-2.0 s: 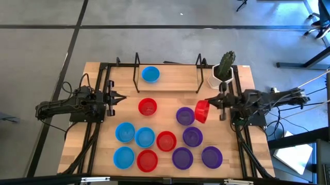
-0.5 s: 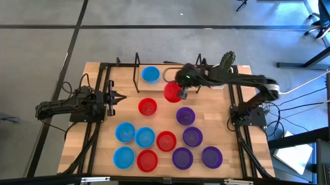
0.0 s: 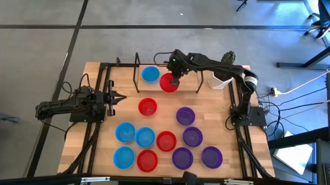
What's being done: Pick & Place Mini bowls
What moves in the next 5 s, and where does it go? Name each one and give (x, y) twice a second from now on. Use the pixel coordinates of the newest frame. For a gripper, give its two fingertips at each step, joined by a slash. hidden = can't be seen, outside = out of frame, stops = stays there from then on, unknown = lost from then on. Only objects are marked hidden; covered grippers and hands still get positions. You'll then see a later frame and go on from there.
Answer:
robot's right gripper: (171, 73)/(171, 73) (172, 74)/(172, 74) (172, 75)/(172, 74) (171, 72)/(172, 70) (173, 66)/(173, 64) (204, 102)/(204, 102) (198, 105)/(198, 105) (195, 106)/(195, 106) (188, 106)/(188, 106) (179, 106)/(180, 105) (183, 114)/(184, 107)

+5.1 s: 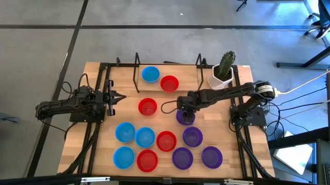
purple mini bowl: (186, 116) (186, 116) (186, 116) (186, 116) (180, 114) (181, 112) (191, 114) (199, 115) (195, 110) (186, 93) (183, 71)
robot's right gripper: (182, 113)/(184, 106) (184, 111)/(186, 103) (184, 112)/(186, 104) (185, 109)/(185, 107) (181, 106)/(181, 105) (179, 99)/(179, 99) (193, 101)/(193, 101) (199, 103)/(199, 102) (198, 99)/(198, 99) (190, 79)/(190, 79) (191, 56)/(191, 55)

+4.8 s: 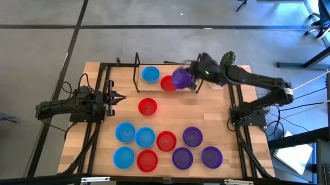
purple mini bowl: (182, 78) (185, 63) (182, 67) (183, 70) stops
robot's right gripper: (188, 66)/(188, 66) (191, 53)/(191, 53) (186, 59)/(186, 59) (185, 62)/(185, 62) (186, 62)/(186, 62) (186, 64)/(186, 64) (185, 65)/(185, 64) (186, 63)/(187, 61) (182, 61)/(183, 58) (165, 62)/(165, 60) (191, 84)/(191, 83)

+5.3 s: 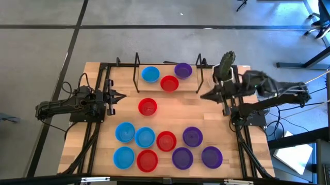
robot's left gripper: (126, 95)/(126, 96) (126, 95)/(126, 95) (126, 95)/(126, 95) (126, 95)/(126, 95) (127, 95)/(127, 95) (127, 95)/(127, 95) (128, 100)/(128, 100) (133, 106)/(133, 106) (124, 113)/(124, 117) (122, 119)/(122, 126) (126, 122)/(126, 129)
robot's right gripper: (204, 95)/(204, 95) (202, 107)/(201, 107) (206, 104)/(206, 104) stops

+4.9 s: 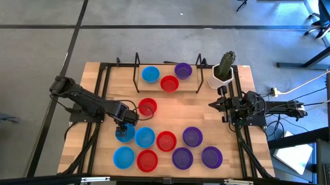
blue mini bowl: (125, 132) (125, 132) (124, 127) (134, 114) (134, 108) (131, 104) (134, 89) (139, 81) (145, 74) (149, 71) (149, 72)
robot's left gripper: (124, 121)/(124, 129) (125, 123)/(125, 126) (126, 117)/(126, 117) (133, 105)/(133, 105) (132, 98)/(132, 99) (129, 96)/(129, 96) (127, 81)/(127, 81) (142, 62)/(142, 62) (143, 62)/(143, 62) (146, 65)/(146, 65) (146, 67)/(146, 67)

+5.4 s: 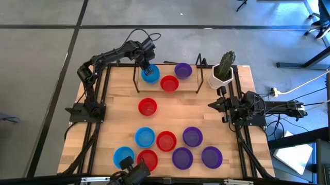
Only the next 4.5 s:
robot's left gripper: (147, 67)/(147, 67) (147, 65)/(148, 67) (149, 61)/(150, 65) (150, 64)/(150, 65) (148, 65)/(148, 65) (154, 65)/(154, 65) (139, 88)/(139, 88) (126, 101)/(126, 101) (121, 110)/(121, 110) (125, 108)/(125, 109)

